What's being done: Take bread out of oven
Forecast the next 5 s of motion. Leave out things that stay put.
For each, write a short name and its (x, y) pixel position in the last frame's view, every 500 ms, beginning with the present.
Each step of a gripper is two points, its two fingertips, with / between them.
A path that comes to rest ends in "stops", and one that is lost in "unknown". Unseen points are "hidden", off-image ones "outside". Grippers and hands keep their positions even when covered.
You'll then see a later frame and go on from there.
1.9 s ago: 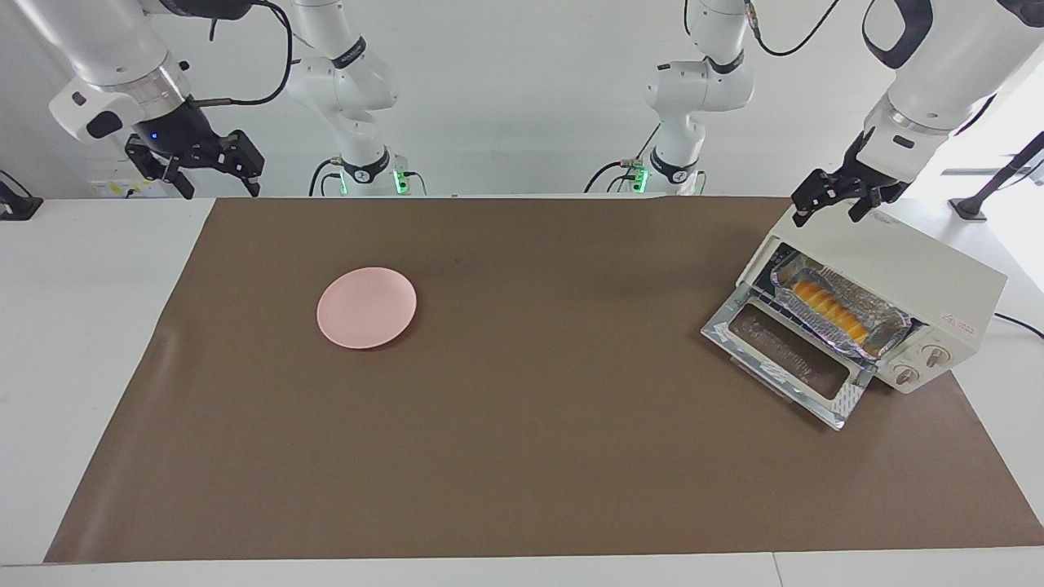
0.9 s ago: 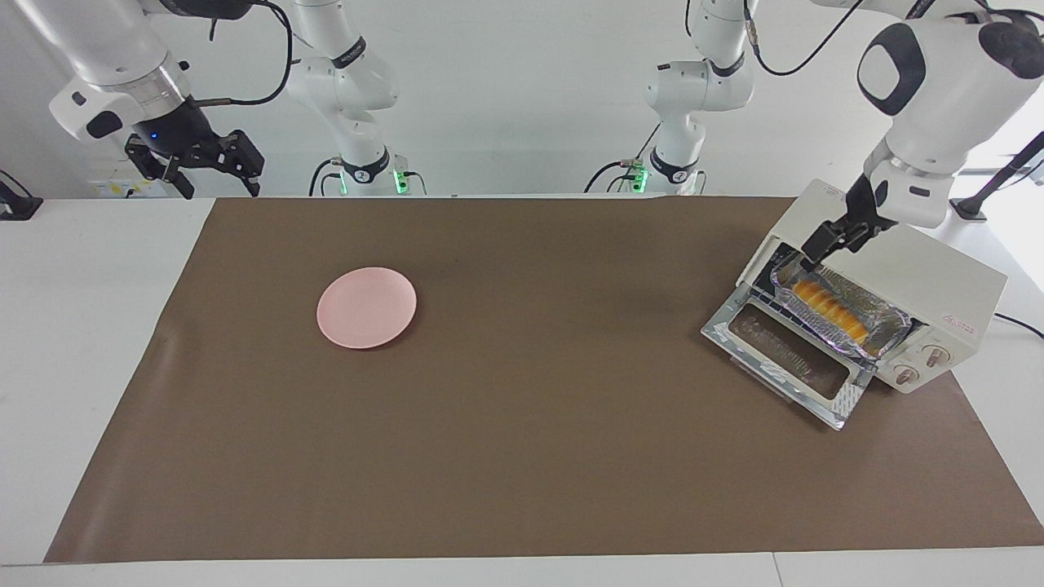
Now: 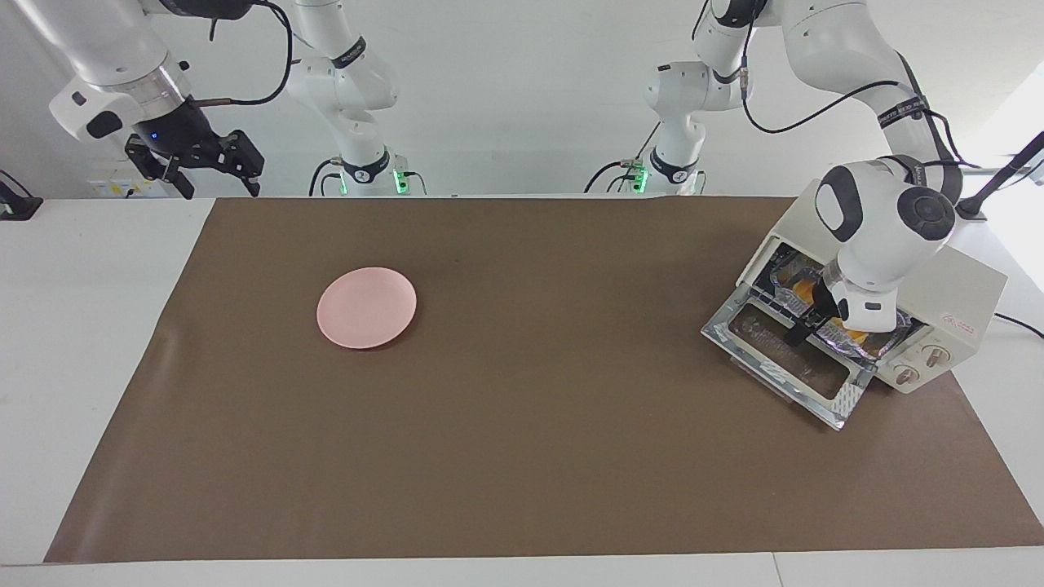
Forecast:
foil tray: (834, 308) (830, 312) (812, 326) (676, 336) (623, 349) (610, 366) stops
yellow ridged bread: (829, 310) (824, 316) (802, 332) (662, 344) (616, 357) (612, 373) (597, 378) stops
robot's left gripper: (795, 343)/(823, 315) (796, 341)/(810, 327) (765, 344)/(765, 344) (590, 341)/(591, 341) (556, 368)/(559, 368) (638, 371)/(678, 363) (802, 300)/(847, 286) (814, 246)/(863, 240) (798, 229)/(848, 225) (785, 216)/(833, 213) (782, 213)/(831, 210)
robot's right gripper: (192, 194)/(253, 192) (192, 194)/(253, 192) (193, 194)/(254, 192) (192, 194)/(253, 192) (194, 194)/(255, 192) (222, 205)/(282, 200) (338, 227)/(396, 220) (447, 310)/(497, 296) (508, 369)/(552, 351) (549, 362)/(588, 341) (548, 374)/(585, 355)

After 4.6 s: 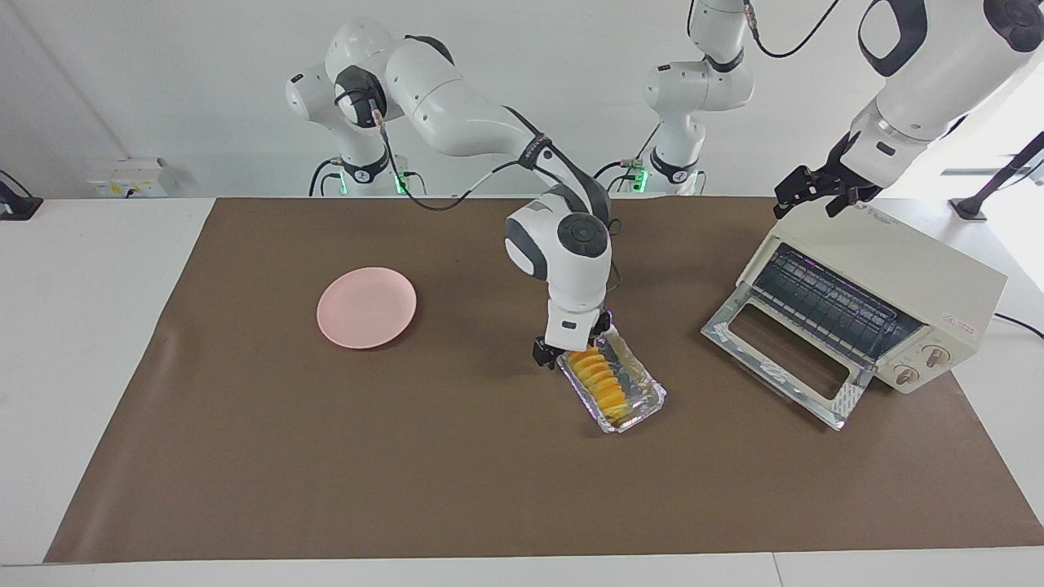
foil tray: (605, 369) (607, 373) (609, 376) (603, 376) (550, 377) (411, 427) (331, 449) stops
yellow ridged bread: (597, 378) (597, 383) (599, 383) (592, 380) (537, 379) (394, 427) (316, 448) (321, 447) (329, 448) stops
robot's right gripper: (551, 366)/(589, 345) (549, 376)/(585, 358) (565, 375)/(571, 372) (566, 366)/(568, 365) (514, 353)/(516, 353) (368, 400)/(371, 399) (299, 423)/(301, 423) (291, 418)/(303, 416) (277, 406)/(330, 396) (304, 425)/(355, 415) (296, 440)/(344, 430)

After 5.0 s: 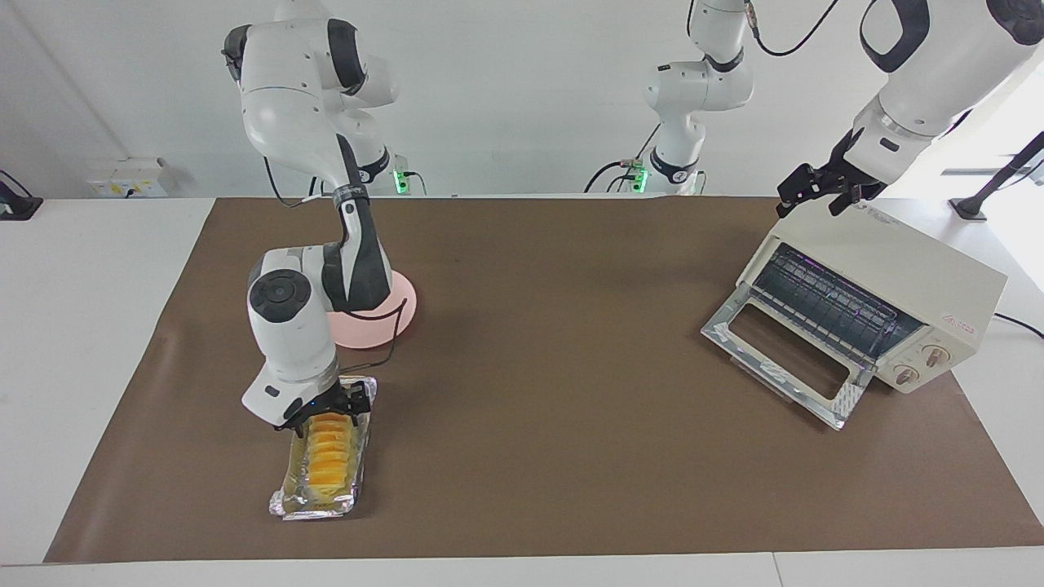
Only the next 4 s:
yellow ridged bread: (329, 448) (325, 447) (321, 445) (323, 352) (342, 305) (358, 302) stops
robot's right gripper: (297, 438)/(346, 429) (314, 441)/(326, 438) (312, 409)/(317, 408) (315, 329)/(320, 328) (340, 288)/(344, 287) (358, 289)/(363, 288) (336, 277)/(374, 271) (261, 233)/(315, 226) (230, 164)/(289, 156)

